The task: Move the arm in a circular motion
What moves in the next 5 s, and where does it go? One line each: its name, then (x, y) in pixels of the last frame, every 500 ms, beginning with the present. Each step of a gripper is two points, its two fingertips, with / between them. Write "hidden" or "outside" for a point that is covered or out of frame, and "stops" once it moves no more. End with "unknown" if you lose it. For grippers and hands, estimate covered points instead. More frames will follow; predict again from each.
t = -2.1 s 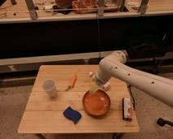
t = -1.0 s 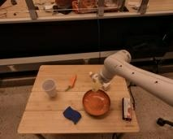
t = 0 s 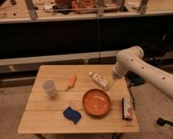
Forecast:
robot's right gripper: (108, 86)/(116, 73) (93, 98)/(103, 82) (80, 97)/(91, 80) (88, 82)/(97, 68) (105, 79)/(115, 67) (120, 88)/(134, 78) (118, 96)/(134, 85) (99, 93)/(113, 82) (81, 82)/(92, 70) (82, 76)/(90, 63) (98, 76)/(107, 65)

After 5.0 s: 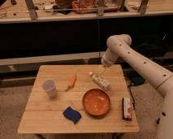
robot's right gripper: (98, 76)/(107, 65) (115, 81)/(127, 73) (128, 94)/(142, 86) (118, 97)/(134, 87) (98, 95)/(112, 84) (81, 88)/(92, 74) (81, 83)/(90, 69) (97, 82)/(106, 70) (113, 86)/(124, 75) (115, 90)/(126, 78) (99, 92)/(110, 79)

